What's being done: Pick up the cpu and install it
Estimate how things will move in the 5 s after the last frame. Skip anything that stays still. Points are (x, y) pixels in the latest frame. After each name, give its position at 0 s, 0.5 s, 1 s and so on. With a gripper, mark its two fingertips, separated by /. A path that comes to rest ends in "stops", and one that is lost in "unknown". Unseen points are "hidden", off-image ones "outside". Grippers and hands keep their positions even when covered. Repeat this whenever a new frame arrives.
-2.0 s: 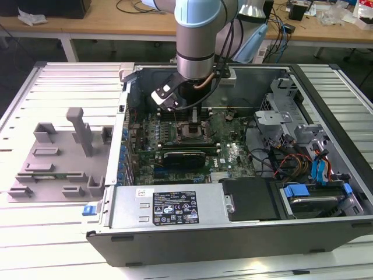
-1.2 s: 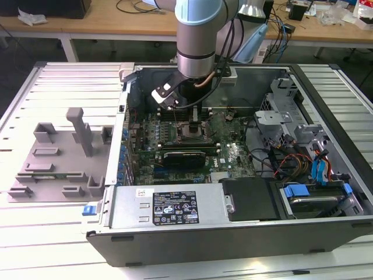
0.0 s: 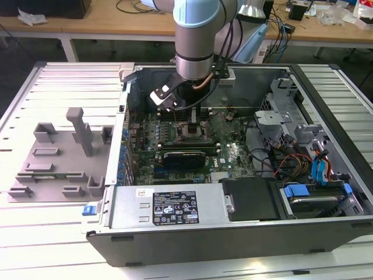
gripper: (192, 132)/(192, 132) (192, 131)/(192, 131) (192, 131)/(192, 131) (192, 130)/(192, 130) (193, 126)/(193, 126) (193, 120)/(193, 120) (193, 119)/(193, 119) stops

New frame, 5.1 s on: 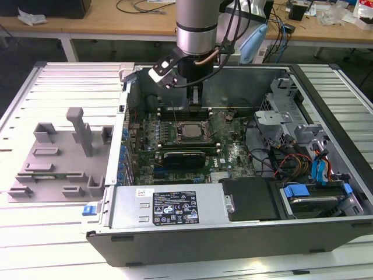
gripper: (194, 117)/(194, 116) (194, 113)/(194, 113) (194, 112)/(194, 111) (194, 112)/(194, 111) (196, 111)/(196, 111) (200, 111)/(200, 111) (205, 111)/(205, 111) (209, 111)/(209, 111) (214, 111)/(214, 111) (217, 111)/(217, 111) (220, 111)/(220, 111)

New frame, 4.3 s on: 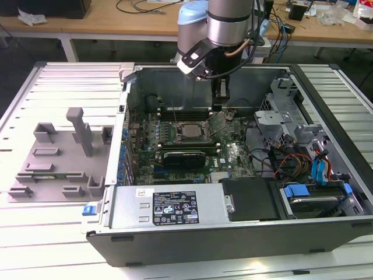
gripper: (216, 111)/(216, 111) (219, 111)/(219, 111) (223, 111)/(223, 111) (227, 111)/(227, 111) (228, 111)/(228, 111) (228, 111)/(228, 111) (229, 112)/(229, 112) (231, 113)/(231, 113) (232, 115)/(232, 114) (231, 116)/(231, 116) (231, 118)/(231, 118)

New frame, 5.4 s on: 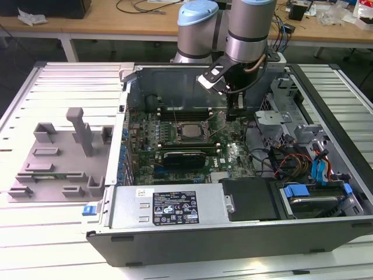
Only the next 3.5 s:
metal CPU socket cover: (216, 124) (212, 123) (209, 122) (207, 121) (204, 122) (195, 128) (192, 130) (192, 130)
gripper: (231, 120)/(231, 120) (230, 120)/(230, 120) (227, 120)/(227, 119) (221, 119)/(221, 119) (217, 118)/(217, 118) (211, 118)/(211, 118) (208, 118)/(208, 117) (206, 117)/(206, 117)

